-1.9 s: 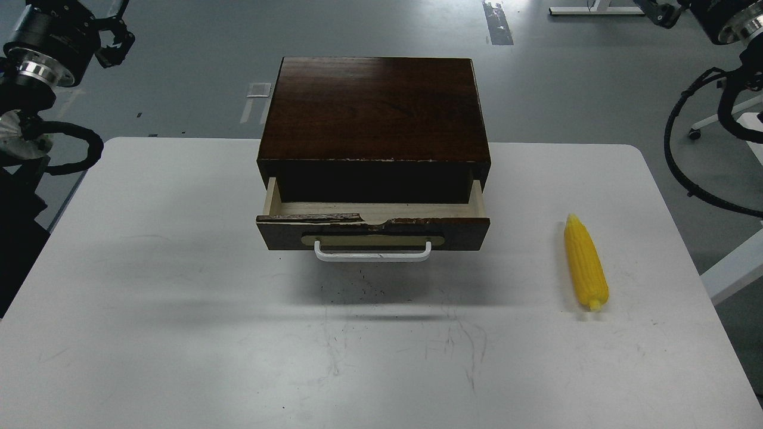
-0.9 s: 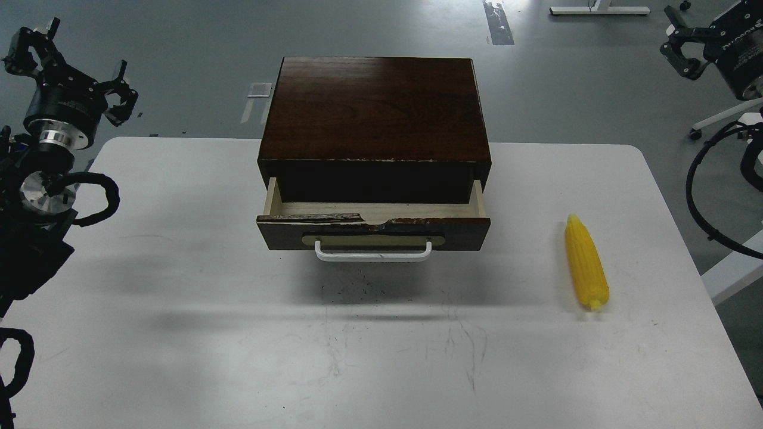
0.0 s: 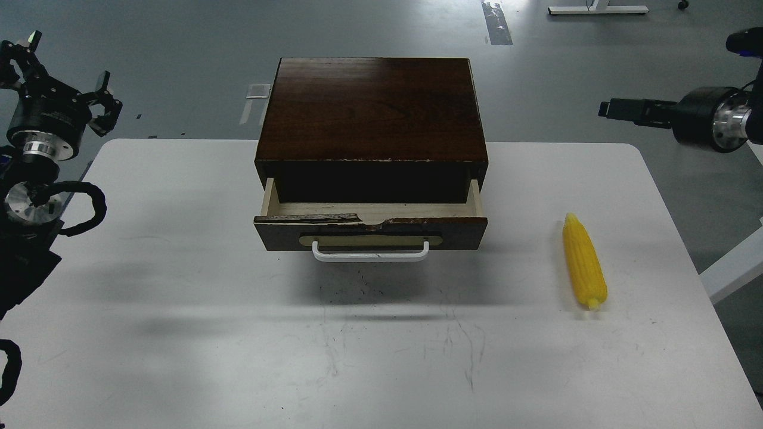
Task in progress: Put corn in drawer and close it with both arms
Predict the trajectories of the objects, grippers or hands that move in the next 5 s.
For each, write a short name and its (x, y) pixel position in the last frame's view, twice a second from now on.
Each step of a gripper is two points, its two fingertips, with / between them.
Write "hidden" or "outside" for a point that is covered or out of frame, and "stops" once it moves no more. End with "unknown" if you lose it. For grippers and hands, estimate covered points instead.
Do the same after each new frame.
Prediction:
yellow corn cob: (587, 263) (587, 263) (592, 266) (602, 216) (535, 174) (439, 143) (379, 142) (380, 174) (380, 192) (379, 202) (380, 205)
robot's left gripper: (29, 33)/(95, 67) (18, 37)/(85, 71) (17, 50)/(83, 83) (19, 57)/(83, 89) (38, 65)/(95, 102) (7, 61)/(68, 99) outside/(58, 95) outside/(57, 97) outside/(56, 103) outside/(53, 102) outside/(42, 94)
robot's right gripper: (604, 108)/(649, 116) (583, 199)/(621, 205) (569, 242)/(596, 246) (587, 225)/(595, 226) (544, 42)/(550, 42) (400, 92)/(403, 88) (368, 155)/(369, 149) (362, 187)/(362, 171) (379, 205)/(378, 171) (379, 194)/(381, 152) (404, 37)/(441, 0)

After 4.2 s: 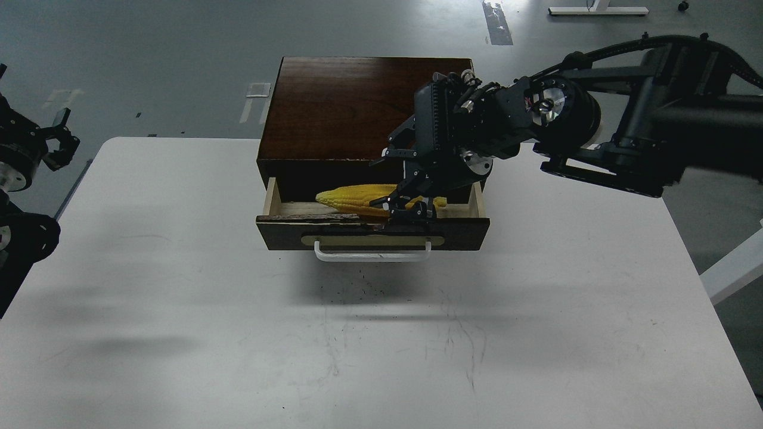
dark wooden drawer with white handle: (373, 219) (373, 219) (373, 219) (373, 219) (373, 219) (373, 219) (373, 219) (373, 219) (373, 219) (372, 212) (372, 195)
robot's left gripper: outside/(55, 103) outside/(41, 97) outside/(36, 69) outside outside (431, 143)/(431, 143) (422, 266)/(422, 266) (395, 278)/(395, 278) (382, 270)/(382, 270) (378, 255)/(378, 255) (361, 233)/(361, 233)
robot's right gripper: (380, 206)/(380, 170) (364, 137)/(381, 83) outside outside outside/(706, 8) outside/(748, 12) outside/(755, 3) (762, 56)/(700, 99) (761, 63)/(697, 101) stops

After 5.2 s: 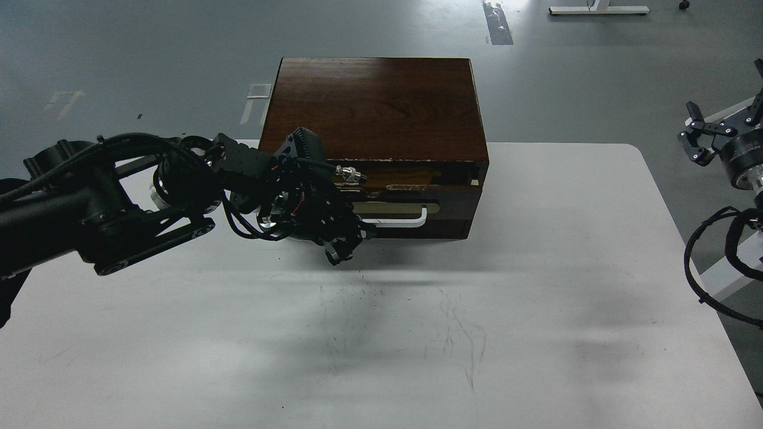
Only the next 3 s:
dark wooden drawer with white handle: (372, 189) (372, 179) stops
robot's left gripper: (360, 231)/(360, 231) (358, 215)/(358, 215) (366, 207)/(366, 207) (406, 150)/(404, 147) outside (19, 4)/(86, 48) (53, 59)/(114, 94)
robot's right gripper: (761, 63)/(697, 101) (761, 63)/(697, 101) (761, 63)/(697, 101) outside/(702, 101) outside/(742, 69) outside/(756, 54) outside/(699, 89)

